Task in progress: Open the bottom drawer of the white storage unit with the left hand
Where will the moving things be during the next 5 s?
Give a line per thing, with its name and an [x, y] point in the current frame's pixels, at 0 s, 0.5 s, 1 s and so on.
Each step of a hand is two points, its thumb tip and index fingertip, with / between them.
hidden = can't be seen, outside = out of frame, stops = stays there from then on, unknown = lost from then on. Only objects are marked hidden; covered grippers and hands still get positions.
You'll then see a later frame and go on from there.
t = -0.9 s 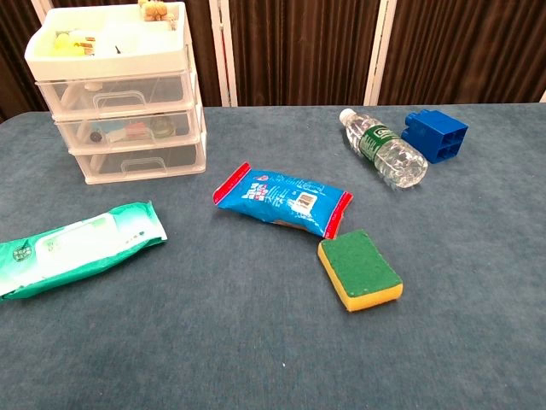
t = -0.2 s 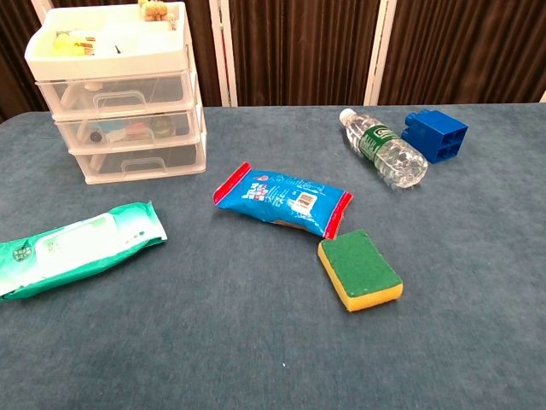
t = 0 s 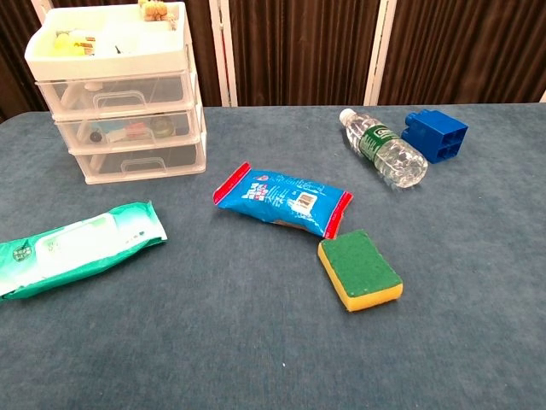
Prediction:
clear plastic drawer with small items: [130, 120] [130, 120] [130, 120] [130, 120] [130, 120] [130, 120] [135, 121] [137, 127] [136, 135] stops
left hand: outside [26, 120]/[2, 132] [123, 138]/[108, 150] [137, 138]/[131, 152] [142, 143]/[140, 156] [155, 140]/[154, 153] [164, 143]/[163, 157] [167, 150]/[163, 165] [156, 160]/[147, 180] [133, 145]/[116, 182] [118, 122]/[98, 155]

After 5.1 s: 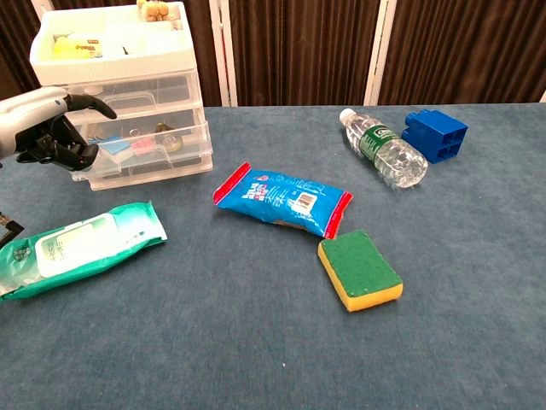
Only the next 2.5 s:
clear plastic drawer with small items: [136, 137] [138, 139] [142, 148] [145, 159] stops
left hand: [115, 117]/[95, 149] [113, 149]/[93, 163] [125, 171]/[105, 174] [125, 172]/[100, 184] [107, 134]/[68, 199] outside

